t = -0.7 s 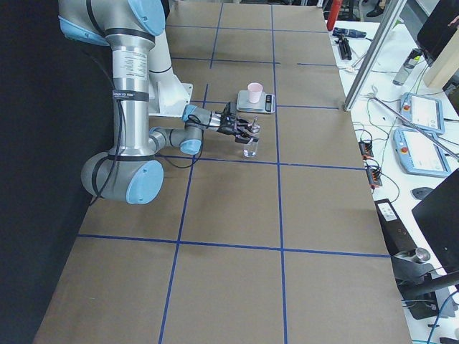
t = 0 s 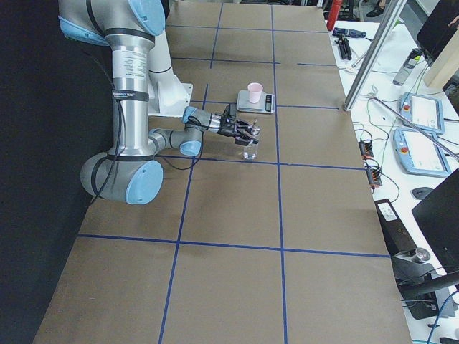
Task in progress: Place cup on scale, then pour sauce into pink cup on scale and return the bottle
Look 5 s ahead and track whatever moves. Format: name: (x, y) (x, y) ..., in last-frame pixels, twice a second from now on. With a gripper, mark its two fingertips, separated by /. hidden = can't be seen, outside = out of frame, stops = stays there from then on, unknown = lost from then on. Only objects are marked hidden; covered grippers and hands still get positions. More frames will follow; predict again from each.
robot's right gripper: (257, 133)/(258, 142) (257, 135)/(258, 144) (255, 132)/(256, 146) (256, 133)/(256, 146) (256, 136)/(256, 149) (257, 136)/(257, 150) (258, 134)/(258, 147) (253, 135)/(253, 149) (247, 136)/(247, 150) (237, 142)/(238, 156) (229, 150)/(232, 164)

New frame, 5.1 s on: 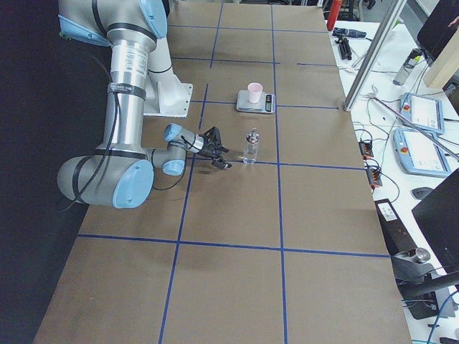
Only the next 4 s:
robot's right gripper: (229, 152)/(231, 166) (236, 162)/(238, 177) (249, 184)/(254, 201) (262, 212)/(272, 234) (259, 232)/(265, 257) (235, 241)/(236, 266) (236, 219)/(236, 243) stops

